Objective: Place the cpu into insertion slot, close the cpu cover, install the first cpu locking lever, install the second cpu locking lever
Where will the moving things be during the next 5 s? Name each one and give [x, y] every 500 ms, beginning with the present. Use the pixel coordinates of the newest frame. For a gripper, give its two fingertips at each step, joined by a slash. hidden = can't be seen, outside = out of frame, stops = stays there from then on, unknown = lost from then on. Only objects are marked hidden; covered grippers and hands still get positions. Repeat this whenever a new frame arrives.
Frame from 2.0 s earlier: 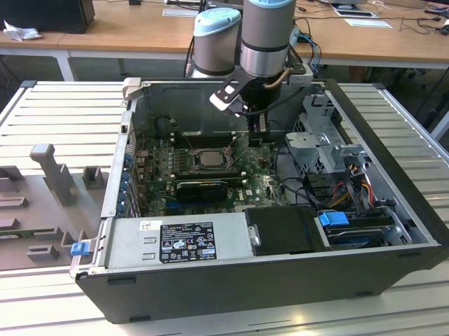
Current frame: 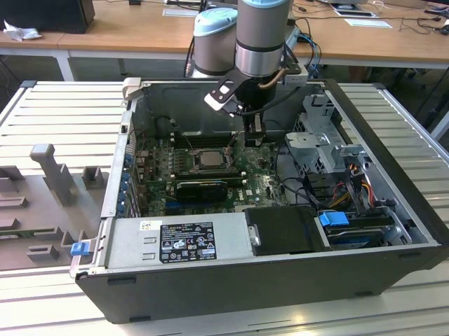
metal CPU socket cover: [236, 147] [235, 146] [234, 146] [232, 146] [230, 146] [228, 146] [221, 150] [213, 157] stops
gripper: [249, 146]/[249, 146] [248, 146]/[248, 146] [247, 146]/[247, 146] [245, 146]/[245, 146] [243, 146]/[243, 146] [238, 146]/[238, 146] [236, 146]/[236, 146] [231, 146]/[231, 146] [225, 150]/[225, 149] [221, 154]/[221, 153] [216, 154]/[216, 154]

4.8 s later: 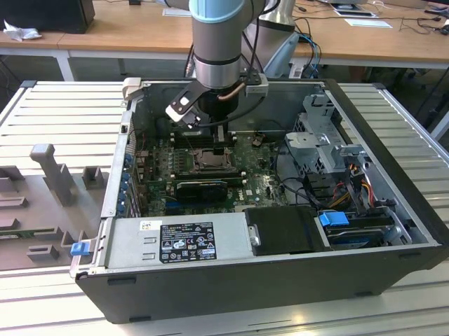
gripper: [218, 154]/[218, 154] [212, 154]/[212, 154] [208, 154]/[208, 154] [208, 153]/[208, 153] [208, 153]/[208, 153] [208, 152]/[208, 151] [208, 149]/[208, 149] [208, 148]/[208, 148] [208, 146]/[208, 146] [209, 143]/[209, 143] [209, 139]/[209, 138]

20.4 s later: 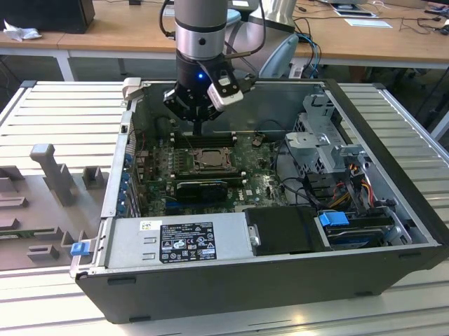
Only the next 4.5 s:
gripper: [197, 134]/[197, 134] [197, 134]/[196, 134] [193, 134]/[193, 134] [189, 134]/[188, 134] [187, 135]/[187, 135] [186, 135]/[186, 135] [185, 135]/[185, 135] [184, 135]/[184, 135] [184, 135]/[183, 135] [179, 136]/[179, 136]

